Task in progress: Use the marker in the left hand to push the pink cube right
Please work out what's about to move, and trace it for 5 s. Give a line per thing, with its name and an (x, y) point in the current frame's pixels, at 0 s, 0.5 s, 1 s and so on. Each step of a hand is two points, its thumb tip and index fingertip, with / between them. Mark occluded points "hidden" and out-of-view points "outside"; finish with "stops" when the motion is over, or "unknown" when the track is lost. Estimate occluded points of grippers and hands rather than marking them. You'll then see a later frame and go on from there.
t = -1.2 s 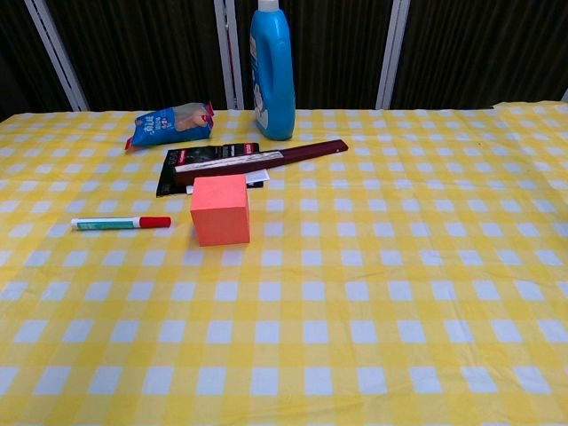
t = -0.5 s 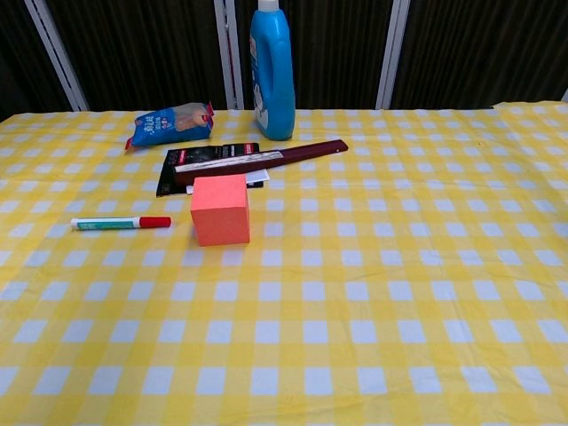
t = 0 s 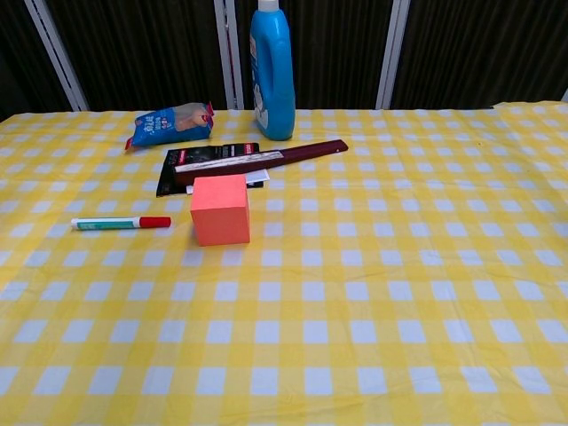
marker with red cap: (121, 223) (121, 223) (121, 223) (121, 221) (120, 214) (86, 194) (98, 203) (155, 212) (206, 220) (209, 218) (236, 223)
pink cube: (221, 210) (221, 210) (221, 210) (221, 210) (221, 210) (221, 210) (221, 210) (229, 210) (280, 218) (289, 220) (312, 222)
left robot hand: outside (58, 212)/(63, 187) (90, 224)/(95, 202) (103, 229)/(106, 212) (102, 222)/(103, 211) (66, 203)/(67, 192) (77, 211)/(79, 201) (135, 219)/(137, 209) (184, 228)/(186, 218) (185, 226)/(188, 215) (210, 231)/(214, 220)

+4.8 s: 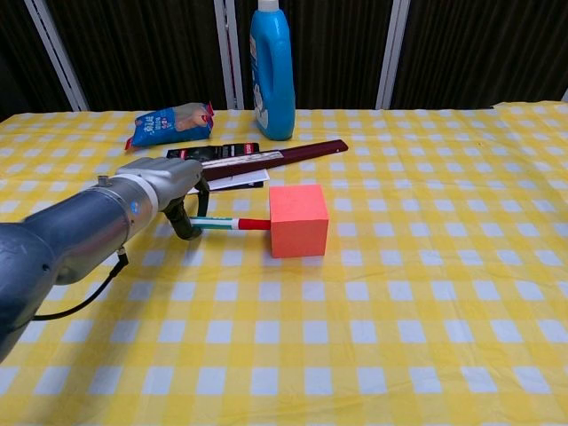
marker with red cap: (223, 224) (264, 223) (253, 222) (273, 225) (318, 232) (344, 240) (283, 212) (179, 196) (121, 208) (125, 225) (125, 225)
pink cube: (298, 221) (339, 224) (346, 225) (362, 227) (397, 231) (425, 235) stops
left robot hand: (197, 232)/(201, 220) (237, 231)/(240, 219) (228, 230)/(231, 219) (247, 233)/(250, 221) (288, 241)/(293, 227) (314, 249)/(318, 234) (257, 220)/(259, 208) (156, 205)/(158, 193) (93, 213)/(99, 192) (81, 217)/(99, 157) outside

